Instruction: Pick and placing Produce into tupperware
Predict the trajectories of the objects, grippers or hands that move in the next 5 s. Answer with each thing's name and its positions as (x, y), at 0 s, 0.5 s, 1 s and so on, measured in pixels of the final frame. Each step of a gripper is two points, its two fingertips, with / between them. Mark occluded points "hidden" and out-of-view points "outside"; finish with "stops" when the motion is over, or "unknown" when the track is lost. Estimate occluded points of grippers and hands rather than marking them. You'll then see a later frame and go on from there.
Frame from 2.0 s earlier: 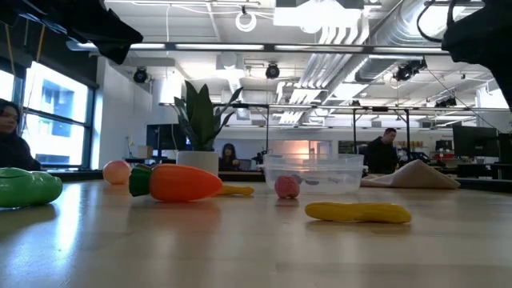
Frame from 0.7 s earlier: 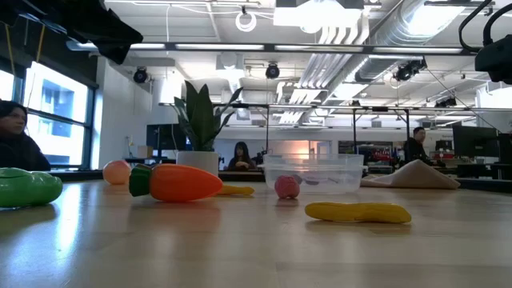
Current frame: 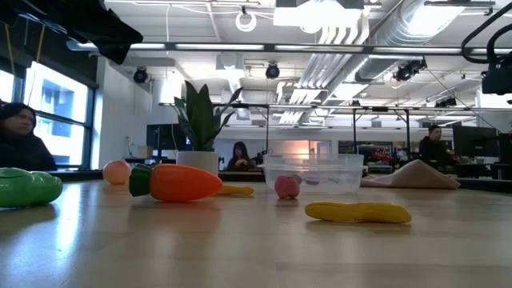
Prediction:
brown toy potato: hidden hidden hidden hidden hidden hidden hidden hidden (507, 150) (402, 96) (341, 95)
robot's right gripper: outside outside outside outside outside outside outside outside outside (386, 96)/(407, 104) (304, 88)/(319, 98)

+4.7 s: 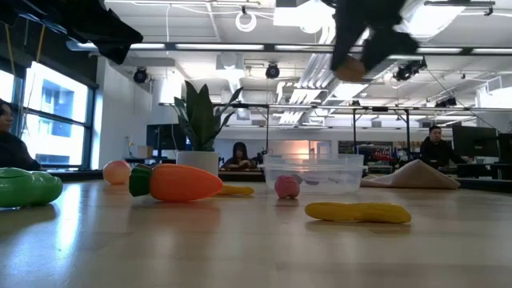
brown toy potato: (350, 70) (335, 112) (320, 155) (317, 167) (318, 171) (316, 173) (311, 174) stops
robot's right gripper: (335, 72)/(352, 82) (300, 124)/(315, 131) (305, 166)/(319, 169) (307, 177)/(321, 178) (307, 177)/(321, 179) (304, 176)/(318, 178) (294, 173)/(311, 176) (293, 172)/(309, 175) (297, 142)/(312, 145) (370, 112)/(386, 109) outside

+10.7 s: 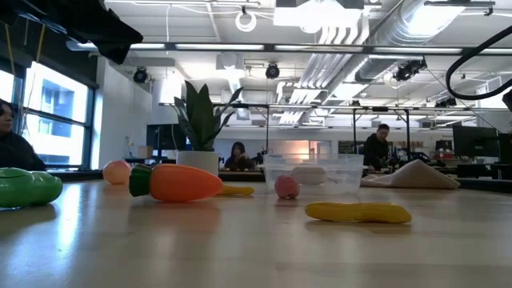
small red toy fruit: hidden hidden (507, 134) (339, 77) (298, 111) (292, 145) (288, 163) (286, 174) stops
robot's right gripper: outside outside outside (302, 56)/(309, 61) (281, 118)/(288, 123) (279, 140)/(285, 146) (273, 161)/(279, 165) (274, 162)/(280, 166) (274, 162)/(281, 167) (265, 146)/(271, 154) (271, 93)/(277, 107)

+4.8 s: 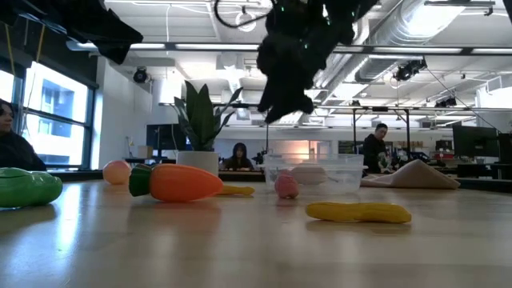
pink round toy fruit: (287, 187) (287, 187) (287, 187) (287, 187) (287, 187) (287, 187) (287, 187) (287, 187) (287, 187) (288, 187) (291, 167)
robot's right gripper: (259, 113)/(266, 124) (297, 94)/(304, 106) (301, 177)/(304, 174) (288, 184)/(292, 180) (279, 185)/(284, 183) (276, 187)/(284, 187) (276, 198)/(285, 196) (278, 197)/(286, 197) (277, 197)/(287, 197) (277, 197)/(287, 197) (280, 185)/(289, 187)

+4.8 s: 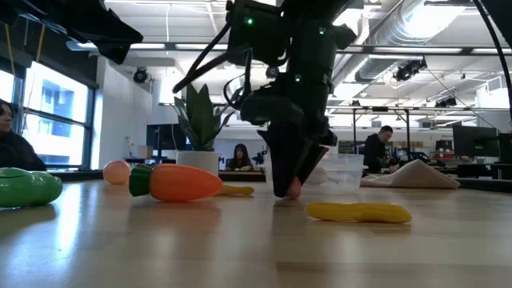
pink round toy fruit: (290, 187) (293, 136) (310, 107) (301, 150) (289, 152) (288, 167) (285, 169) (285, 169) (285, 169) (283, 170) (279, 178)
robot's right gripper: (280, 197)/(289, 197) (282, 145)/(291, 148) (303, 115)/(311, 117) (293, 156)/(300, 159) (280, 156)/(286, 160) (277, 170)/(283, 173) (273, 169)/(279, 171) stops

